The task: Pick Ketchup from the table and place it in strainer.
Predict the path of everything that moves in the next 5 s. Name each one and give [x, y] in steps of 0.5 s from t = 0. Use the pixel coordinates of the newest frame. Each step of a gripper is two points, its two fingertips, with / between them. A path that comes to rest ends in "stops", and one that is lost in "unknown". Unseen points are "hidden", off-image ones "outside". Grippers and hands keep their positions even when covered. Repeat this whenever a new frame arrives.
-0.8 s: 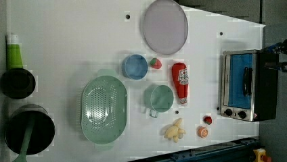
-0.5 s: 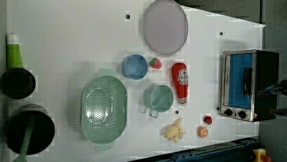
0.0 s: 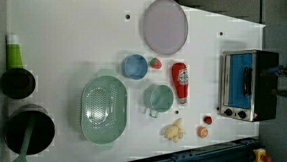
red plush ketchup bottle: [181, 81] [181, 81] [181, 81] [181, 81] [180, 81] [195, 82] [210, 78] [201, 75] [146, 95] [113, 107] [105, 107]
robot gripper: [262, 73]/[272, 92] [214, 77]/[230, 83] [194, 79]/[206, 79] [180, 77]/[192, 78] [174, 83]/[186, 83] [188, 86]/[200, 86] [201, 83]/[215, 84] [190, 80]/[205, 84] [136, 101]/[148, 104] [101, 110]/[113, 113] [99, 105]/[111, 106]

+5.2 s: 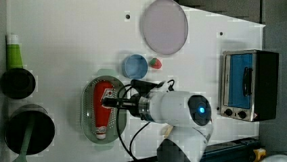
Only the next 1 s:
robot gripper: [101, 102]/[113, 103] [145, 90]/[161, 94] [213, 68]/[228, 86]

